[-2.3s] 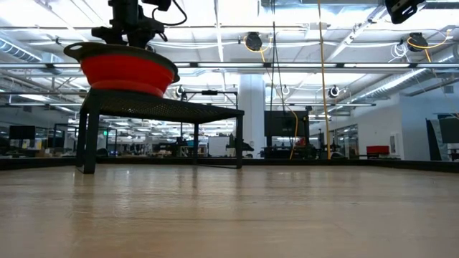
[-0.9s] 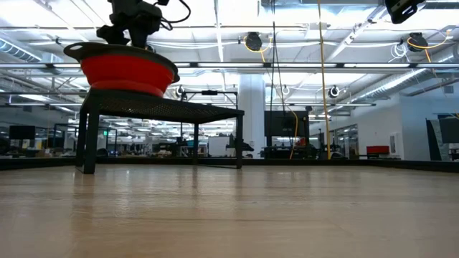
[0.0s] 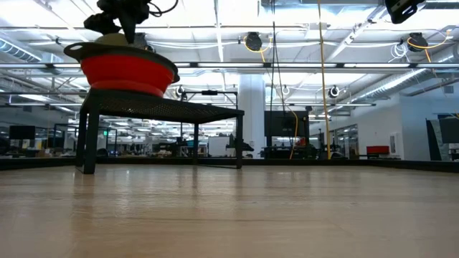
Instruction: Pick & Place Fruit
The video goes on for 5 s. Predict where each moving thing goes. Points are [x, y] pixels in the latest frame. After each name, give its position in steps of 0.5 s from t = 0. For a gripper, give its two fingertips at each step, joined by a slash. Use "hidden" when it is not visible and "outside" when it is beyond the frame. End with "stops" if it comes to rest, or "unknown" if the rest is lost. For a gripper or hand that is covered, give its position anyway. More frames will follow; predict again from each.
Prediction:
robot's left gripper: [119, 52]/[131, 44] [119, 57]/[131, 53] [123, 63]/[134, 60] [120, 63]/[135, 60] [115, 52]/[133, 49] [120, 34]/[133, 26] outside outside outside outside outside

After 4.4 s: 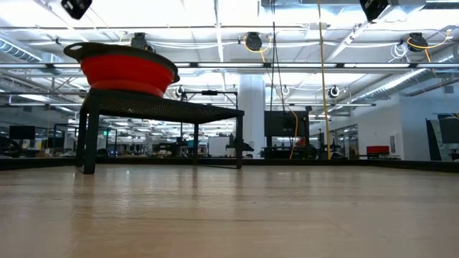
robot's left gripper: outside outside [58, 8]/[57, 7] [61, 18]/[60, 18] [60, 11]/[59, 11] [55, 11]/[54, 10] [50, 9]/[49, 8] stops
robot's right gripper: outside outside outside outside [380, 18]/[380, 18] outside outside outside outside outside outside

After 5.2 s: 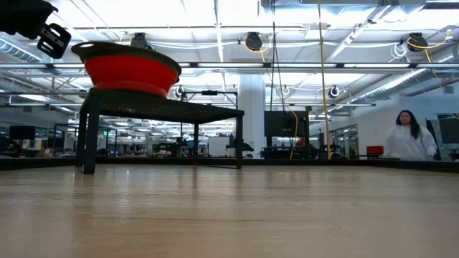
knife with cream handle: hidden hidden hidden hidden hidden hidden [323, 55] [287, 51] [258, 53] [243, 59] [228, 54]
robot's left gripper: [50, 9]/[48, 8] [50, 9]/[49, 8] [50, 9]/[49, 8] [50, 9]/[49, 8] [50, 9]/[49, 8] [50, 8]/[49, 7] [52, 7]/[51, 6] [52, 7]/[51, 6] [52, 7]/[51, 6] [53, 7]/[52, 6] outside
robot's right gripper: outside outside outside outside outside [407, 86]/[412, 89] [319, 54]/[323, 57] [290, 47]/[292, 50] [260, 53]/[263, 56] [240, 58]/[242, 60] [234, 57]/[236, 59]

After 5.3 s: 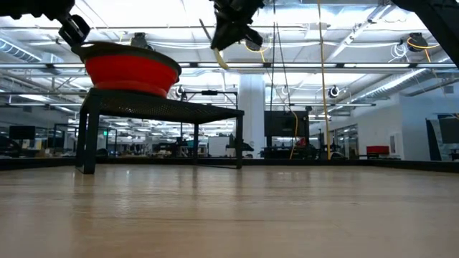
knife with cream handle: [214, 47] [212, 72] [209, 78] [212, 79] [213, 85] [213, 90] [212, 92] [212, 95] [211, 97] [209, 101] [209, 103]
robot's right gripper: [217, 49]/[219, 51] [211, 69]/[214, 70] [209, 77]/[212, 79] [212, 77]/[214, 79] [213, 83]/[215, 85] [213, 87]/[215, 89] [214, 96]/[217, 98] [213, 96]/[216, 98] [209, 93]/[213, 96] [203, 104]/[207, 107] [202, 104]/[205, 107]

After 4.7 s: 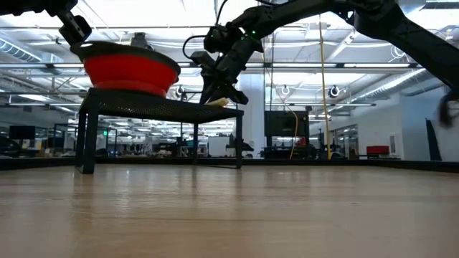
knife with cream handle: [209, 103] [209, 103] [208, 104] [209, 104] [210, 104] [211, 105] [210, 105] [209, 105] [209, 105] [204, 103] [199, 102]
robot's right gripper: [202, 104]/[205, 107] [202, 104]/[205, 107] [197, 101]/[201, 105] [202, 98]/[209, 105] [228, 97]/[228, 97] [231, 111]/[231, 111] [238, 104]/[238, 104] [229, 100]/[229, 100] [224, 102]/[224, 102] [221, 100]/[221, 100] [218, 98]/[218, 98]

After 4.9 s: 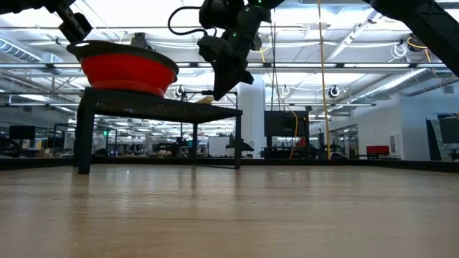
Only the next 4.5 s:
robot's right gripper: [218, 98]/[218, 98] [215, 97]/[215, 97] [224, 83]/[224, 83] [233, 69]/[233, 69] [237, 61]/[237, 61] [240, 57]/[240, 57] [244, 31]/[244, 31] [268, 23]/[268, 23] [316, 20]/[316, 20] [333, 28]/[333, 28]

